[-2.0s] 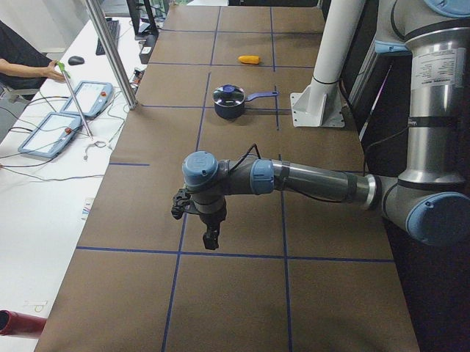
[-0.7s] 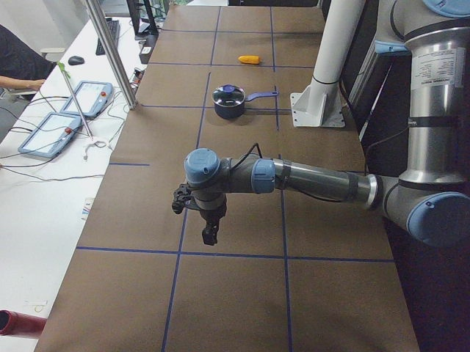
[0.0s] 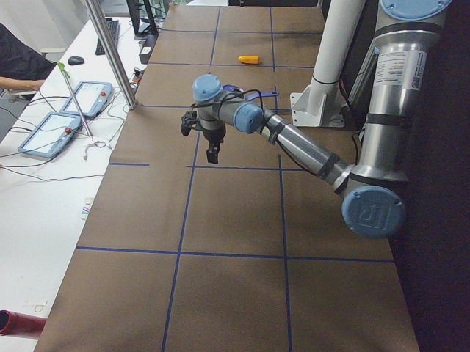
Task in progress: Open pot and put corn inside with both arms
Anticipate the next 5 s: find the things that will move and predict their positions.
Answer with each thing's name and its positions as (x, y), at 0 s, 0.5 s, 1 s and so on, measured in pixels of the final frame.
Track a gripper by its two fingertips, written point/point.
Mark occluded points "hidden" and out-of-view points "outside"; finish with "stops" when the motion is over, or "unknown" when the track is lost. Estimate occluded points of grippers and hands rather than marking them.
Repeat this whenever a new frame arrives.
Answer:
glass lid with blue knob: (229, 95) hidden hidden (229, 95) (229, 95) (229, 95) (228, 93) (228, 103) (228, 116) (228, 129) (229, 141)
robot's left gripper: (216, 164)/(221, 145) (236, 113)/(238, 99) (236, 98)/(238, 87) (231, 94)/(231, 83) (230, 93)/(229, 83) (228, 96)/(228, 86) (227, 96)/(227, 89) (226, 91)/(226, 83) (227, 105)/(227, 97) (225, 133)/(225, 125) (227, 144)/(228, 135)

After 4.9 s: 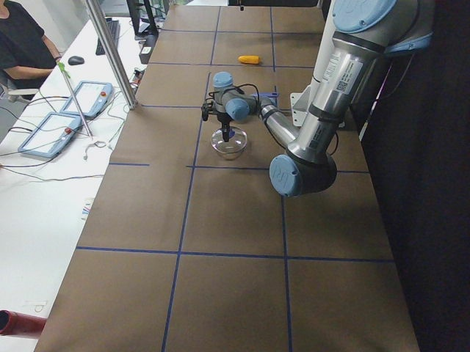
yellow corn cob: (249, 59) (249, 59) (249, 59) (249, 59) (249, 59) (249, 59) (248, 61) (243, 72) hidden hidden hidden
robot's left gripper: (227, 143)/(227, 133) (229, 149)/(229, 140) (226, 145)/(226, 132) (225, 148)/(224, 133) (225, 150)/(224, 135) (225, 150)/(224, 135) (225, 149)/(224, 134) (226, 150)/(225, 134) (226, 150)/(225, 134) (226, 150)/(225, 134) (227, 154)/(226, 138)
robot's right gripper: (242, 13)/(240, 8) (242, 16)/(240, 11) (240, 24)/(239, 19) (242, 45)/(244, 40) (248, 60)/(251, 54) (247, 66)/(249, 60) (247, 64)/(248, 61) (238, 72)/(240, 70) (231, 89)/(233, 86) (226, 96)/(229, 93) (226, 93)/(231, 88)

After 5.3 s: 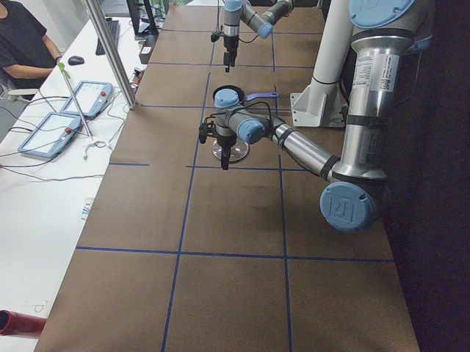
robot's left gripper: (226, 169)/(228, 154) (211, 202)/(219, 184) (200, 235)/(211, 212) (205, 243)/(213, 217) (218, 244)/(224, 218) (218, 249)/(224, 222) (209, 254)/(215, 228) stops
robot's right gripper: (224, 73)/(230, 68) (222, 39)/(225, 35) (234, 18)/(233, 13) (241, 7)/(238, 2) (244, 4)/outside (248, 2)/outside (248, 3)/outside (248, 6)/(245, 1) (247, 7)/(244, 1) (243, 8)/(241, 2) (243, 8)/(240, 2)

